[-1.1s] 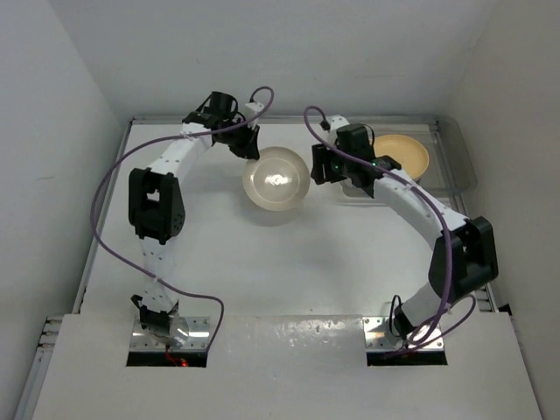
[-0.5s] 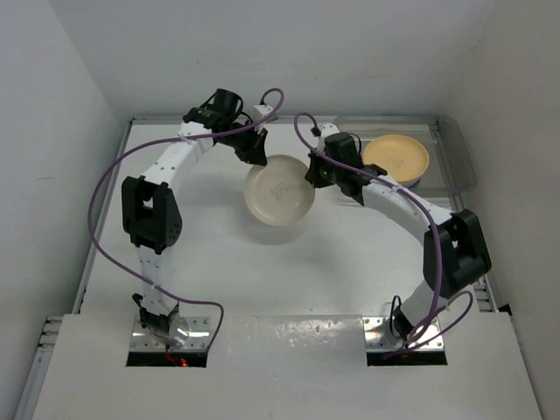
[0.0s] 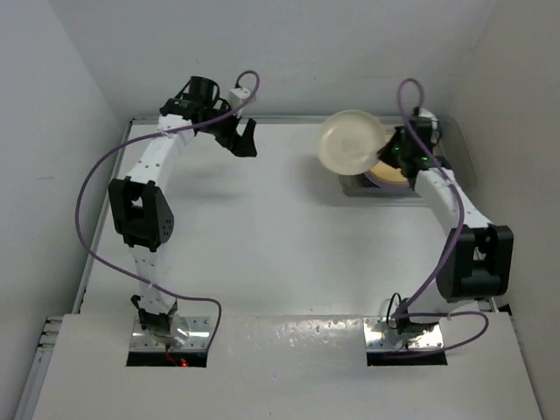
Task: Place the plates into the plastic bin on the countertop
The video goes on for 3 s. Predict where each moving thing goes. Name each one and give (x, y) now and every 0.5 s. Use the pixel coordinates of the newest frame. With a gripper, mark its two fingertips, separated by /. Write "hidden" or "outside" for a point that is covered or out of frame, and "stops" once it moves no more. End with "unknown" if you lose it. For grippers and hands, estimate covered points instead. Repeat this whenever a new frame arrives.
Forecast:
cream plate: (353, 143) (393, 153) (395, 157) stops
robot's left gripper: (241, 140)/(257, 154) (225, 145)/(242, 157) (225, 147)/(242, 158) (219, 155)/(237, 166) (203, 211)/(222, 223) (193, 222)/(213, 236) unknown
robot's right gripper: (379, 153)/(380, 154) (419, 165)/(421, 168) (421, 162)/(433, 172) (419, 177)/(446, 196) (391, 237)/(414, 258) (383, 241)/(404, 262) unknown

